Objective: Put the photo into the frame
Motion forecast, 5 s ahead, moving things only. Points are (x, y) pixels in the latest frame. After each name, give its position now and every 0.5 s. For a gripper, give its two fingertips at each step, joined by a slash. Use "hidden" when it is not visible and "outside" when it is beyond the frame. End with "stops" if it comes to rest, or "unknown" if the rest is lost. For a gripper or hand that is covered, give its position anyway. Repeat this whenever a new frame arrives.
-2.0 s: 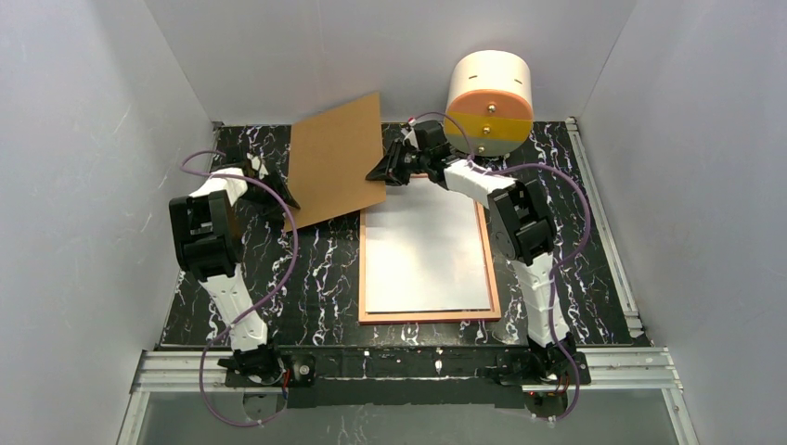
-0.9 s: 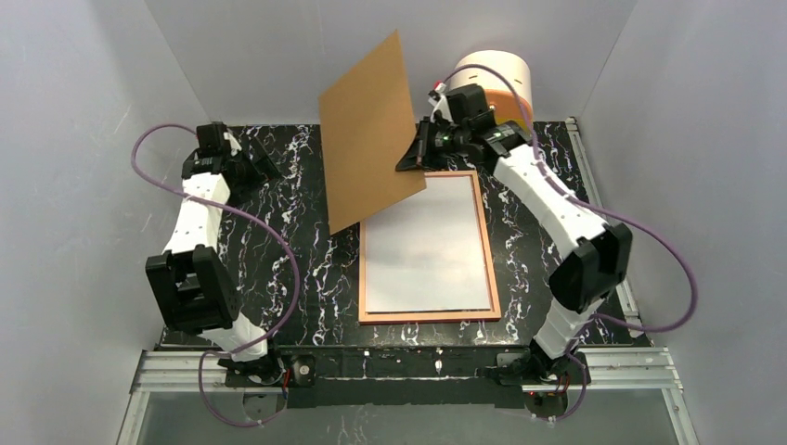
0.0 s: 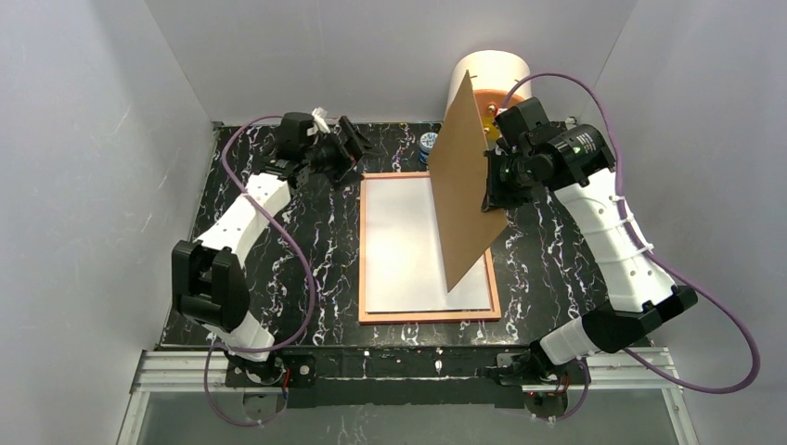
brown backing board: (465, 182) (456, 181) (430, 202) (411, 201) (412, 204) (403, 190) (402, 185) (413, 205) (416, 217) (419, 228) (420, 233)
robot's left gripper: (364, 176)/(383, 152) (403, 137)/(426, 115) (397, 154)/(423, 132) (389, 176)/(400, 167) (385, 187)/(386, 186) (375, 173)/(376, 172) (361, 163)/(362, 162) (375, 190)/(376, 189) (382, 202)/(382, 201) (380, 217)/(381, 216) (381, 217)/(382, 216)
robot's right gripper: (485, 208)/(485, 208) (471, 206)/(471, 206) (440, 220)/(440, 220) (416, 231)/(419, 230) (382, 249)/(411, 236) (394, 217)/(431, 208) (472, 203)/(502, 216) (502, 251)/(514, 260) (496, 262)/(506, 269) (492, 264)/(500, 270) (485, 264)/(493, 270)

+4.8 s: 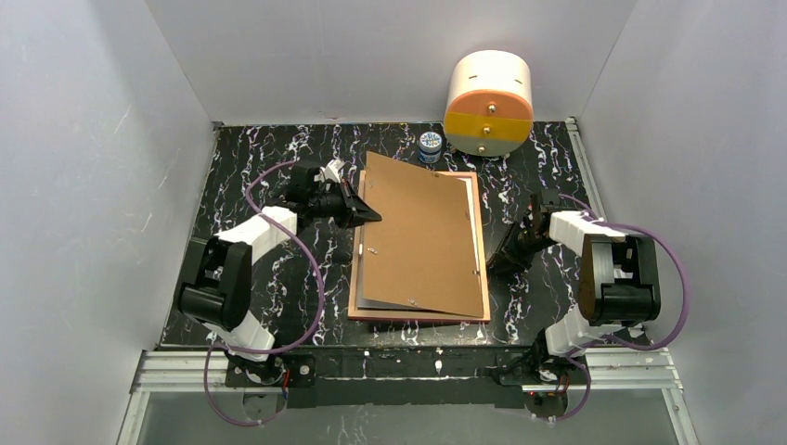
robot's left gripper: (381, 218)/(382, 218) (382, 215)/(382, 214) (381, 214)/(382, 213) (377, 210)/(378, 210) (378, 204)/(379, 204) (378, 212)/(379, 211) (370, 227)/(378, 220) (367, 232)/(374, 227) stops
robot's right gripper: (487, 265)/(494, 271) (484, 263)/(492, 269) (484, 257)/(492, 263) (482, 263)/(490, 269) (479, 264)/(487, 270) (475, 264)/(483, 270) (473, 264)/(482, 270) (473, 262)/(485, 269) (460, 265)/(472, 272) (456, 263)/(469, 268) (445, 254)/(460, 256)

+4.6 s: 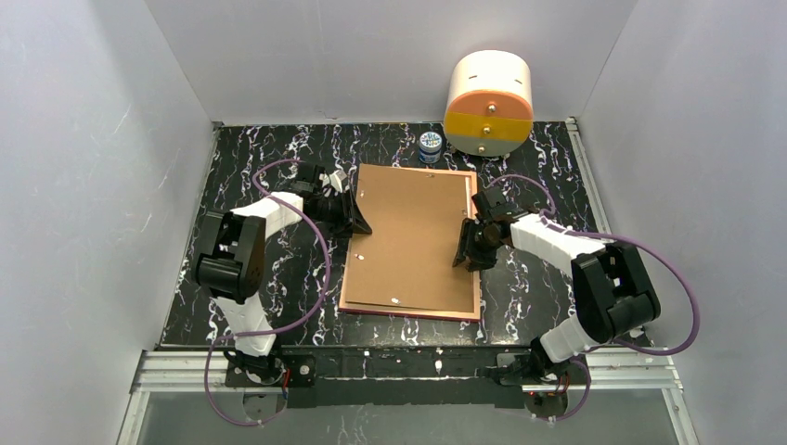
robot's left gripper: (364, 235)/(371, 231) (364, 236)/(371, 232) (360, 238)/(371, 232) (362, 237)/(375, 231) (357, 233)/(381, 225) (346, 231)/(376, 224) (347, 240)/(364, 237) (338, 251)/(345, 249) (341, 253)/(352, 250) (346, 264)/(353, 261) (358, 272)/(361, 270)
robot's right gripper: (455, 263)/(469, 268) (447, 251)/(462, 253) (466, 235)/(491, 244) (467, 249)/(488, 262) (459, 248)/(479, 261) (460, 249)/(479, 261) (458, 250)/(473, 259) (452, 234)/(470, 241) (403, 242)/(415, 246) (368, 271)/(379, 272) (369, 270)/(379, 271)

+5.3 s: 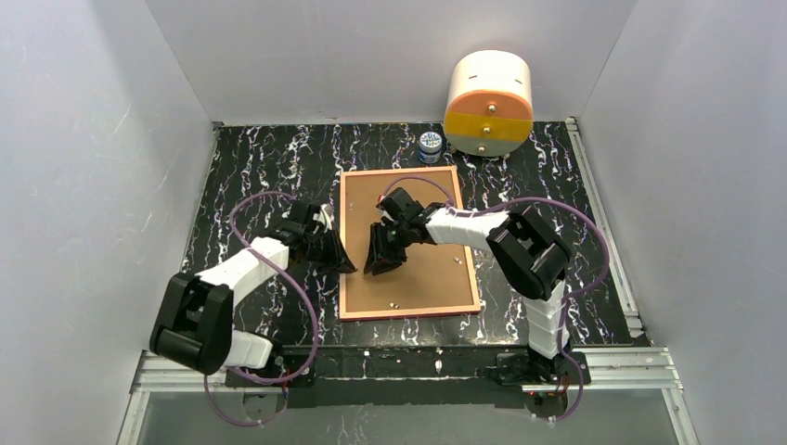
robot's left gripper: (351, 269)/(354, 268) (340, 274)/(347, 272) (343, 274)/(345, 273) (343, 274)/(344, 274) (343, 274)/(344, 274) (338, 263)/(348, 260) (345, 282)/(347, 281) (334, 257)/(354, 251) (337, 235)/(344, 232) stops
robot's right gripper: (365, 271)/(373, 272) (354, 263)/(361, 264) (352, 269)/(352, 269) (350, 270)/(350, 270) (350, 269)/(350, 269) (350, 255)/(358, 255) (358, 258)/(361, 259) (364, 220)/(372, 224) (352, 203)/(358, 206) (347, 200)/(353, 203) (343, 202)/(347, 204)

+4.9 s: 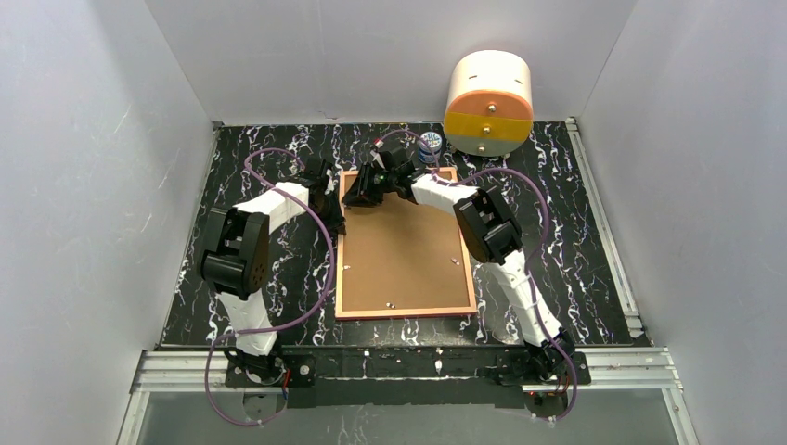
robot's left gripper: (340, 234)/(345, 232) (339, 234)/(345, 232) (336, 235)/(350, 230) (337, 235)/(350, 231) (336, 243)/(347, 240) (336, 244)/(346, 241) (336, 243)/(345, 241) (335, 243)/(343, 241) (334, 243)/(343, 241) (329, 235)/(349, 230) (330, 253)/(343, 249)
robot's right gripper: (343, 202)/(347, 204) (342, 202)/(346, 204) (369, 183)/(376, 187) (428, 192)/(437, 196) (431, 210)/(440, 213) (439, 207)/(446, 209) (446, 203)/(453, 205) (445, 203)/(452, 204) (451, 195)/(459, 194) (440, 210)/(453, 213) (432, 271)/(442, 272)

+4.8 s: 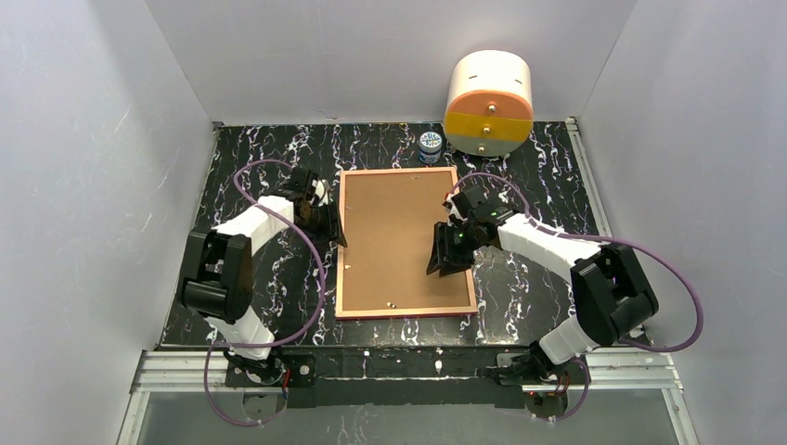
robot's right gripper: (429, 271)/(440, 273) (442, 263)/(452, 265) (448, 259)/(456, 260) (451, 254)/(459, 256) stops

